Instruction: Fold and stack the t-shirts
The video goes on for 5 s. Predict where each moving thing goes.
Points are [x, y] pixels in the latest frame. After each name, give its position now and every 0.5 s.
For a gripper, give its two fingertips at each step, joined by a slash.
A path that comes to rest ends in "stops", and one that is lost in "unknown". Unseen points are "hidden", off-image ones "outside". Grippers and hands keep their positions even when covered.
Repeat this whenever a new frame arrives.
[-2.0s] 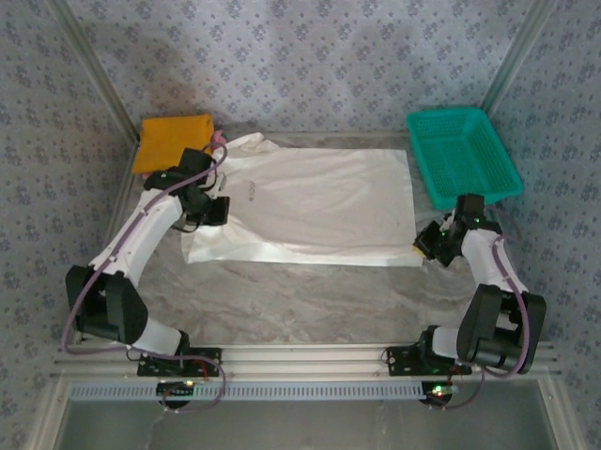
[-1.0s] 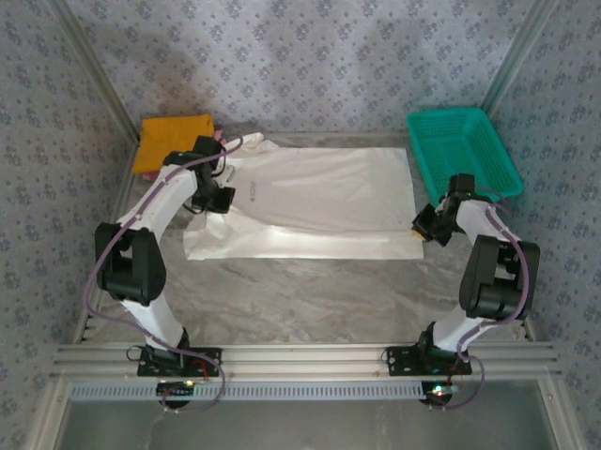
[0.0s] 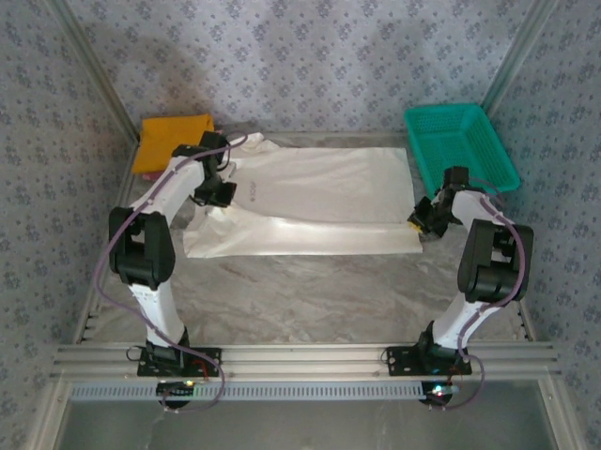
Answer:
robot's left gripper: [221, 205]/[222, 205] [194, 186]/[215, 187] [244, 227]/[247, 227] [241, 211]/[254, 210] [262, 174]/[277, 174] [245, 212]/[254, 212] [246, 232]/[253, 232] [245, 232]/[253, 232] stops
robot's right gripper: [411, 223]/[413, 226] [417, 197]/[426, 207] [398, 237]/[398, 237] [395, 233]/[395, 234] [397, 231]/[397, 231] [390, 239]/[391, 239] [394, 234]/[395, 235] [397, 203]/[398, 204] [405, 236]/[405, 237] [403, 232]/[404, 232] [401, 212]/[401, 212]

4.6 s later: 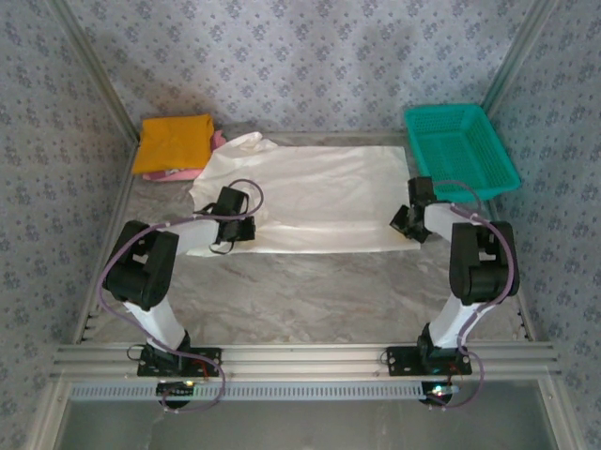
white t-shirt: [301, 198] [301, 198] [301, 197] [301, 197] [301, 197] [301, 197] [301, 197] [301, 197] [301, 198] [300, 208] [298, 215]
robot's left gripper: [246, 231]/[249, 231] [246, 231]/[249, 231] [246, 231]/[249, 231] [246, 230]/[249, 230] [246, 230]/[249, 230] [246, 230]/[249, 230] [246, 230]/[249, 230] [246, 230]/[249, 230] [245, 232]/[247, 232] [240, 240]/[243, 240] [226, 239]/[245, 235]
robot's right gripper: [403, 229]/[403, 229] [400, 207]/[400, 208] [392, 195]/[397, 199] [388, 218]/[397, 226] [381, 215]/[388, 223] [382, 216]/[384, 218] [385, 208]/[385, 209] [384, 186]/[390, 192] [381, 233]/[381, 233] [388, 255]/[388, 255] [402, 261]/[402, 262]

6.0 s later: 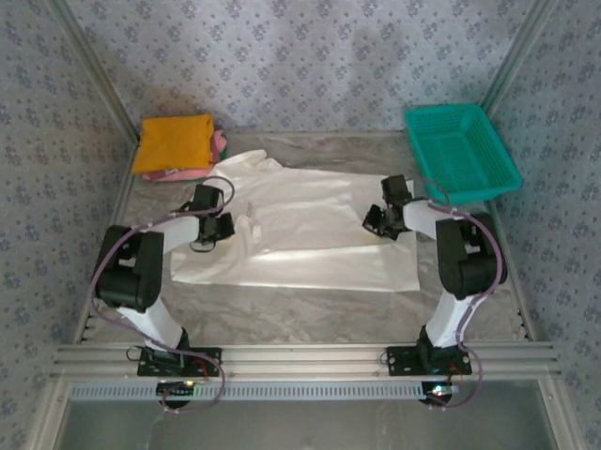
white t-shirt: [296, 228] [298, 241] [300, 252] stops
robot's left gripper: [226, 232]/[227, 232] [219, 257]/[226, 254] [241, 152]/[263, 156] [254, 170]/[260, 172] [240, 160]/[241, 160] [228, 160]/[228, 160] [213, 169]/[214, 169] [209, 168]/[210, 168] stops
robot's right gripper: [369, 229]/[369, 229] [377, 246]/[378, 247] [372, 197]/[381, 201] [388, 192]/[398, 199] [391, 190]/[403, 197] [393, 187]/[409, 194] [396, 191]/[412, 198] [394, 185]/[410, 191] [395, 181]/[412, 187] [394, 175]/[409, 181] [390, 180]/[405, 183]

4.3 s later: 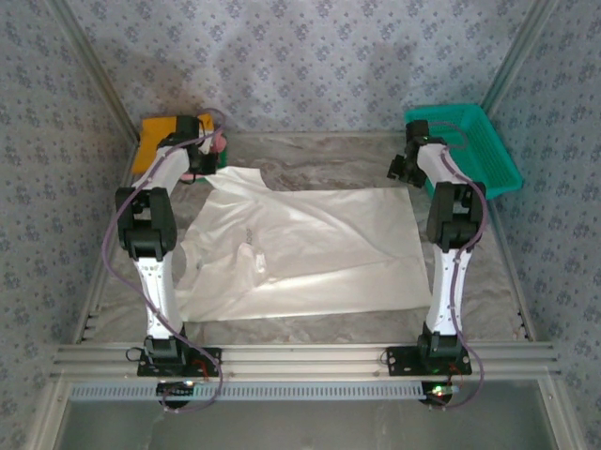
white t-shirt: [299, 251] [299, 251] [299, 251] [299, 251] [297, 250] [297, 249] [297, 249] [292, 234] [296, 231] [296, 234] [296, 241]
robot's left gripper: [208, 168]/[208, 168] [208, 166]/[209, 166] [209, 166]/[209, 166] [210, 166]/[210, 166] [207, 162]/[207, 162] [205, 165]/[205, 165] [205, 164]/[205, 164] [205, 136]/[206, 136] [205, 161]/[205, 161] [198, 170]/[198, 170] [195, 189]/[195, 189]
robot's right gripper: [395, 178]/[411, 184] [392, 177]/[406, 181] [396, 180]/[412, 183] [379, 187]/[390, 186] [396, 186]/[412, 186] [395, 188]/[404, 189] [397, 187]/[398, 187] [398, 175]/[399, 175] [401, 174]/[402, 174] [407, 169]/[407, 169] [408, 185]/[409, 185]

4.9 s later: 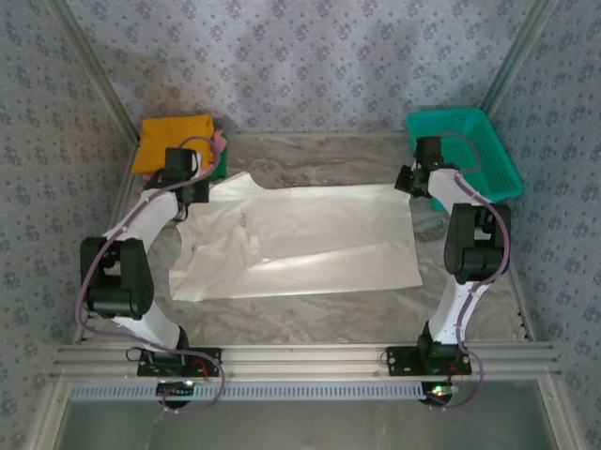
robot's left gripper: [196, 189]/[196, 189] [194, 204]/[194, 204] [194, 214]/[194, 214] [193, 218]/[193, 218] [192, 221]/[192, 221] [191, 225]/[192, 225] [175, 222]/[193, 218] [211, 210]/[229, 210] [234, 204]/[253, 208] [242, 213]/[245, 213] [238, 220]/[239, 220]
robot's right gripper: [407, 185]/[408, 185] [411, 190]/[411, 190] [412, 196]/[413, 196] [413, 199]/[413, 199] [414, 200]/[415, 201] [414, 211]/[417, 212] [415, 197]/[423, 200] [380, 201]/[381, 201] [376, 219]/[376, 219] stops

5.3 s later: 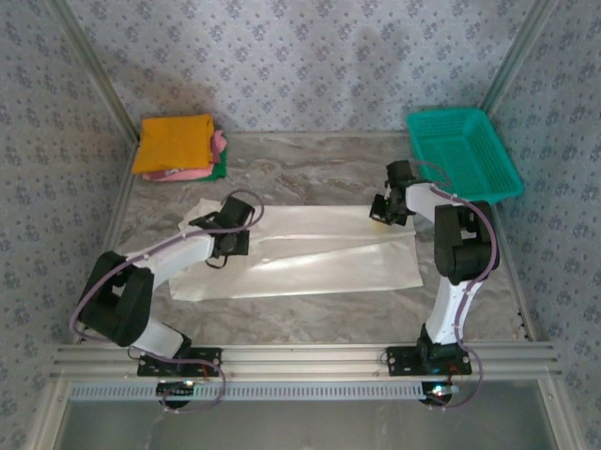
white t-shirt: [296, 249] [296, 249] [296, 249] [296, 249] [296, 249] [296, 249] [296, 249] [295, 249] [295, 249] [304, 248] [318, 247]
robot's left gripper: [233, 243]/[233, 243] [209, 223]/[229, 220] [203, 224]/[223, 216] [207, 230]/[225, 224] [217, 229]/[218, 229] [210, 237]/[211, 237] [204, 248]/[206, 248] [193, 234]/[204, 230] [220, 231]/[220, 231] [220, 225]/[221, 225] [265, 198]/[265, 198]
robot's right gripper: [378, 219]/[378, 219] [378, 218]/[379, 219] [376, 217]/[377, 218] [376, 216]/[377, 216] [378, 215]/[379, 216] [377, 216]/[379, 216] [377, 217]/[379, 218] [377, 217]/[380, 218] [383, 214]/[383, 214] [392, 234]/[393, 235] [394, 273]/[395, 273]

